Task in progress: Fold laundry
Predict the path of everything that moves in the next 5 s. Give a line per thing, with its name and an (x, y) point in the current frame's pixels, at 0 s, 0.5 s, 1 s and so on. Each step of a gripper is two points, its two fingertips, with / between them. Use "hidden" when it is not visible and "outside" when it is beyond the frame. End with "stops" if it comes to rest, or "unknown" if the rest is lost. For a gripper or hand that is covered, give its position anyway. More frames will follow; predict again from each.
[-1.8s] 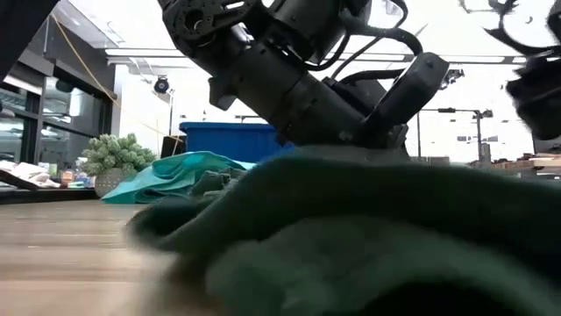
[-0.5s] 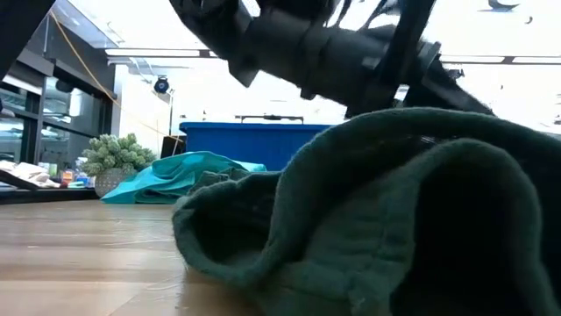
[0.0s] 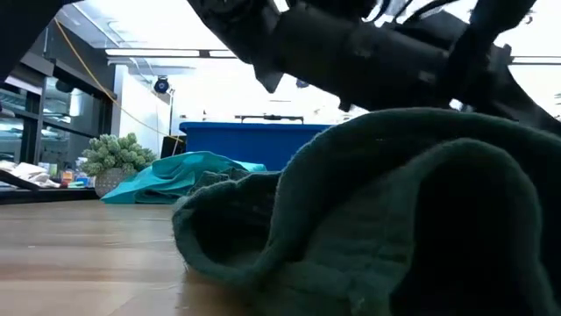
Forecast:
dark green garment: (394, 215) (394, 215) (421, 218) (371, 219) (342, 219) (342, 219) (342, 219) (342, 219) (342, 219) (342, 219) (363, 219)
left gripper: (558, 140)/(559, 133) outside (548, 239)/(556, 232) (476, 141)/(485, 132) (400, 40)/(413, 30) outside outside outside outside (74, 280)/(184, 200) (177, 237)/(261, 173)

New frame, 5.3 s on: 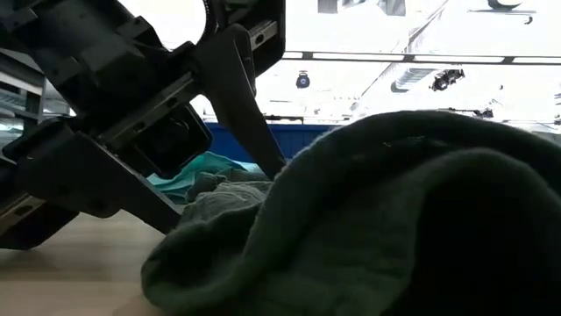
dark green garment: (381, 218) (381, 218) (381, 218) (368, 202) (373, 123) (346, 114) (317, 136) (307, 156) (294, 165) (291, 178) (291, 182)
left gripper: (193, 241)/(291, 186) (178, 243)/(287, 188) (224, 193)/(254, 177) (221, 167)/(244, 154) (237, 13)/(250, 2) outside (215, 51)/(231, 46) (232, 90)/(245, 91) (221, 112)/(230, 112) (219, 133)/(228, 133) (218, 142)/(229, 143)
right gripper: outside outside outside outside outside outside (375, 39)/(384, 46) (352, 84)/(357, 90) (352, 110)/(357, 114) (348, 126)/(354, 136) (344, 132)/(355, 143)

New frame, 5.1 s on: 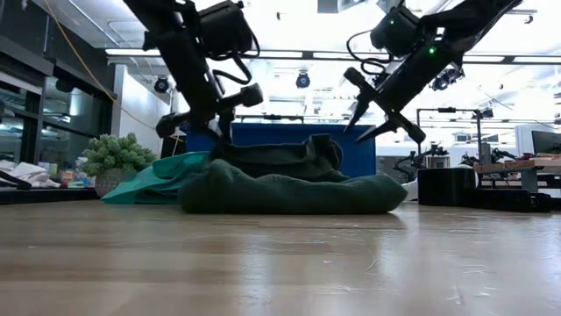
dark green garment: (291, 182) (291, 182) (291, 182) (291, 182) (291, 182) (291, 184) (302, 202) (301, 205) (299, 209) (298, 212) (298, 216)
left gripper: (218, 143)/(230, 145) (221, 136)/(236, 136) (224, 130)/(242, 127) (234, 131)/(253, 127) (282, 158)/(293, 159) (245, 191)/(258, 191) (221, 202)/(247, 198) (271, 197)/(295, 194) (322, 192)/(342, 190) (373, 187)/(389, 185) (356, 200)/(375, 197)
right gripper: (344, 133)/(355, 143) (349, 131)/(359, 142) (354, 130)/(364, 140) (360, 130)/(369, 139) (360, 149)/(366, 151) (353, 193)/(361, 195) (473, 204)/(486, 206) (458, 183)/(469, 186) (442, 161)/(452, 165) (427, 140)/(435, 145) (342, 149)/(349, 154)

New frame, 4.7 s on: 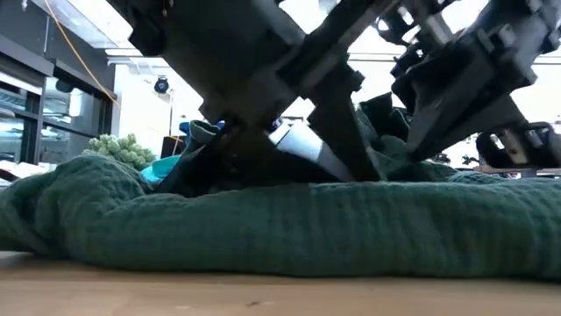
left gripper: (366, 195)/(386, 191) (349, 204)/(368, 201) (347, 193)/(362, 190) (288, 154)/(297, 152) (299, 185)/(309, 181) (310, 204)/(321, 200) (302, 176)/(311, 171) (278, 116)/(285, 112) (207, 123)/(213, 121) (186, 146)/(194, 147) (186, 166)/(202, 167)
right gripper: (408, 156)/(415, 161) (298, 145)/(305, 149) (279, 101)/(286, 104) (371, 90)/(377, 93) (364, 137)/(371, 140) (372, 165)/(379, 166) (395, 134)/(402, 137) (405, 84)/(411, 88) (402, 98)/(408, 102) (379, 105)/(384, 109) (364, 113)/(369, 116)

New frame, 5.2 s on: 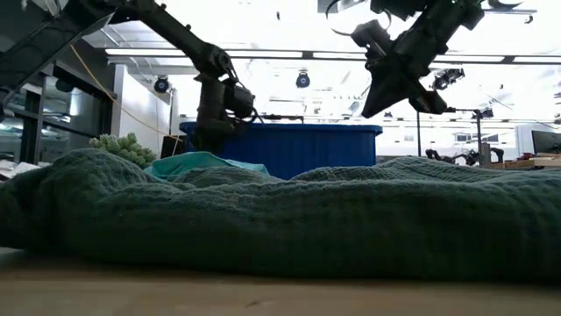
dark green garment: (294, 219) (294, 219) (294, 219) (294, 219) (294, 219) (294, 219) (294, 219) (294, 219) (300, 224) (306, 229) (307, 230)
teal garment: (186, 179) (188, 180) (192, 181) (201, 177) (209, 156) (215, 117) (188, 46) (285, 66) (331, 92) (377, 118) (383, 124)
left gripper: (188, 172)/(209, 173) (186, 188)/(215, 188) (198, 189)/(210, 189) (204, 177)/(212, 177) (209, 149)/(217, 149) (205, 98)/(214, 98) outside outside outside (419, 75)/(438, 63) (333, 60)/(351, 49)
right gripper: (361, 115)/(366, 118) (363, 112)/(368, 116) (363, 109)/(368, 113) (368, 89)/(372, 93) (373, 81)/(377, 84) (386, 90)/(391, 93) (415, 104)/(422, 106) (423, 101)/(430, 104) (432, 98)/(439, 101) (441, 95)/(448, 98) (444, 90)/(451, 93)

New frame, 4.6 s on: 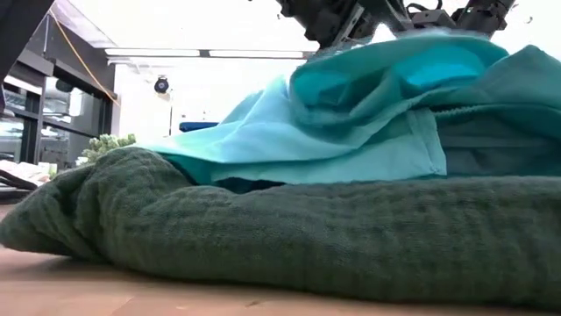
dark green garment: (307, 230) (307, 230) (307, 230) (298, 226) (256, 208) (221, 194) (210, 193) (210, 193) (210, 193) (227, 197) (241, 197)
teal garment: (386, 123) (382, 124) (381, 125) (368, 129) (300, 148) (243, 164) (230, 162) (230, 162) (230, 162) (248, 162) (255, 166)
left gripper: (419, 75)/(438, 63) (312, 56)/(329, 46) (225, 72)/(238, 64) (160, 92)/(168, 86) outside outside outside (197, 97)/(205, 97) (203, 167)/(212, 167) (237, 173)/(245, 172) (243, 173)/(252, 171)
right gripper: (443, 95)/(450, 97) (445, 89)/(452, 92) (415, 66)/(423, 68) (372, 56)/(379, 58) (302, 115)/(309, 118) (243, 154)/(250, 157) (229, 115)/(236, 118) outside outside outside outside

